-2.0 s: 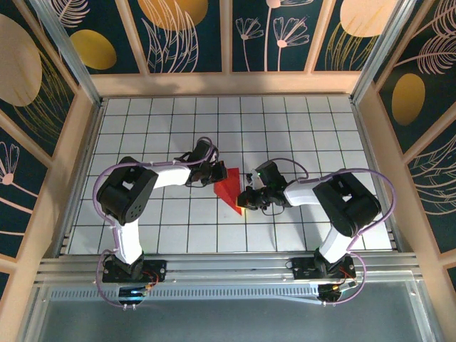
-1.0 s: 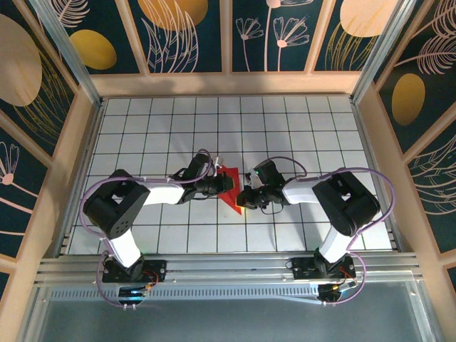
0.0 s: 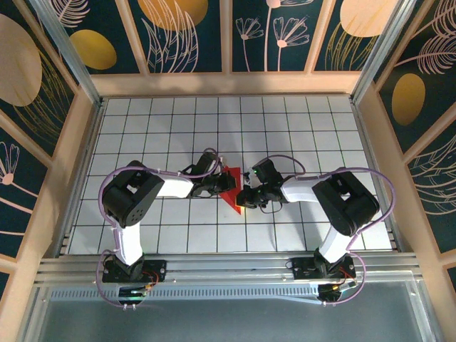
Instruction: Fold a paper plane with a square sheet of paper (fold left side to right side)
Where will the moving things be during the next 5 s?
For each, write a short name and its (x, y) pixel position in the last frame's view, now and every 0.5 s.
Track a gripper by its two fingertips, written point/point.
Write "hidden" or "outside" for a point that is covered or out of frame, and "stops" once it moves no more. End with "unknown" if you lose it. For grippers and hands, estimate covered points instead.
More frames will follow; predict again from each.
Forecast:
robot's left gripper: (234, 184)/(234, 184) (227, 176)/(227, 176) (222, 162)/(222, 162) (207, 152)/(207, 152) (226, 170)/(226, 170) stops
robot's right gripper: (237, 204)/(237, 204) (237, 203)/(237, 203) (236, 200)/(236, 200) (236, 200)/(237, 200) (238, 200)/(238, 200) (238, 200)/(238, 200) (234, 193)/(235, 193) (232, 188)/(232, 188) (231, 187)/(231, 187) (233, 189)/(233, 189) (236, 196)/(236, 196)

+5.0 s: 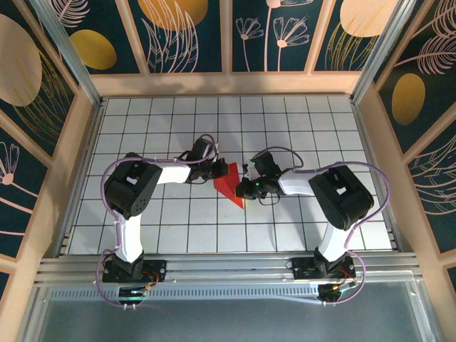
red paper sheet: (229, 182) (229, 182) (227, 182) (227, 181) (228, 179) (234, 163) (229, 151) (222, 156) (221, 155) (221, 153) (224, 149)
robot's left gripper: (225, 171)/(226, 171) (225, 171)/(226, 171) (222, 161)/(225, 160) (197, 168)/(206, 166) (192, 171)/(202, 168) (185, 156)/(197, 151) (209, 147)/(215, 146) (216, 148)/(221, 147) (218, 148)/(218, 148) (217, 147)/(217, 147) (221, 142)/(221, 142)
robot's right gripper: (236, 196)/(236, 196) (239, 203)/(239, 203) (247, 194)/(253, 195) (237, 179)/(244, 179) (236, 178)/(236, 178) (243, 159)/(243, 159) (239, 152)/(239, 152) (234, 156)/(234, 156) (233, 156)/(233, 156) (246, 149)/(251, 147) (236, 170)/(241, 169)

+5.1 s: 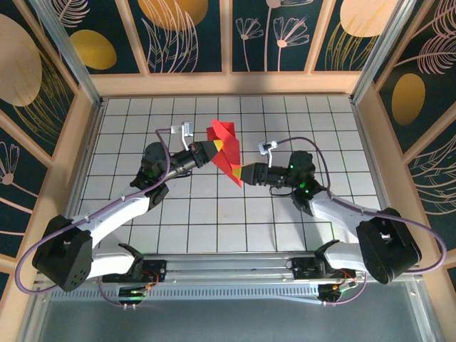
red paper sheet: (225, 148) (227, 150) (229, 146) (236, 147) (245, 169) (247, 174) (247, 174) (247, 174) (243, 174) (238, 174) (234, 174)
robot's left gripper: (221, 142)/(221, 142) (222, 143)/(222, 143) (214, 144)/(218, 143) (157, 147)/(169, 142) (151, 156)/(164, 149) (168, 158)/(180, 152) (211, 165)/(221, 160) (227, 167)/(235, 162) (235, 164)/(235, 164) (219, 155)/(219, 155) (216, 159)/(216, 159)
robot's right gripper: (234, 171)/(237, 170) (235, 160)/(236, 159) (240, 156)/(240, 156) (244, 153)/(244, 153) (244, 181)/(247, 178) (238, 170)/(255, 165) (274, 160)/(293, 166) (285, 158)/(301, 167) (286, 159)/(300, 167) (268, 164)/(278, 166) (237, 174)/(243, 169)

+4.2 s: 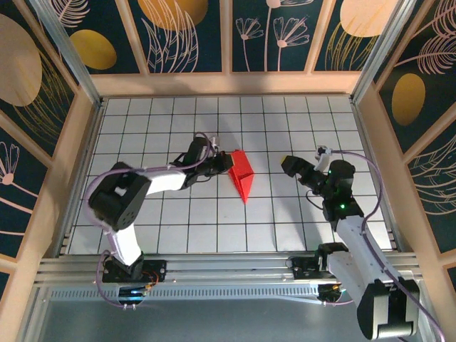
red paper sheet: (241, 174) (237, 174) (233, 174) (229, 175) (228, 180) (232, 186) (236, 188) (237, 188) (237, 189) (239, 189) (242, 188)
robot's left gripper: (233, 162)/(233, 162) (214, 157)/(214, 157) (216, 160)/(216, 160) (216, 163)/(216, 163) (216, 168)/(216, 168) (203, 175)/(212, 175) (218, 187)/(227, 192) (232, 196)/(243, 204) (227, 197)/(239, 206) (230, 201)/(233, 203) (231, 203)/(232, 204)
robot's right gripper: (283, 158)/(295, 165) (256, 168)/(264, 167) (234, 172)/(238, 167) (234, 169)/(237, 166) (234, 163)/(236, 162) (239, 168)/(239, 168) (249, 172)/(250, 172) (250, 171)/(250, 171) (250, 173)/(250, 173) (251, 174)/(251, 174) (260, 166)/(264, 169)

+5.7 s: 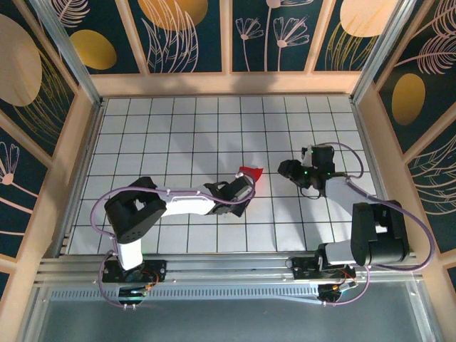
robot's left gripper: (239, 201)/(239, 201) (246, 200)/(247, 200) (243, 202)/(243, 202) (246, 199)/(246, 199) stops
robot's right gripper: (279, 169)/(287, 175) (273, 179)/(280, 184) (261, 180)/(268, 185) (259, 179)/(264, 182) (257, 178)/(262, 182) (255, 173)/(260, 176) (252, 173)/(257, 176) (258, 172)/(264, 176) (255, 176)/(260, 180) (251, 174)/(257, 177) (250, 174)/(256, 177)

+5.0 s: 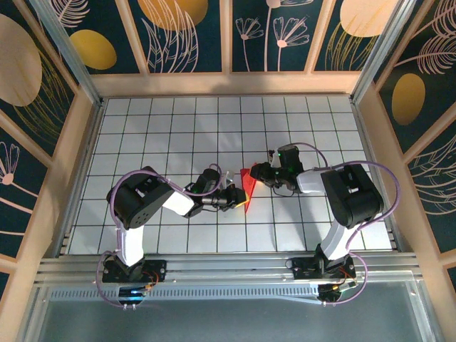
robot's left gripper: (248, 199)/(248, 199) (241, 196)/(246, 193) (241, 185)/(247, 182) (243, 184)/(244, 184) stops

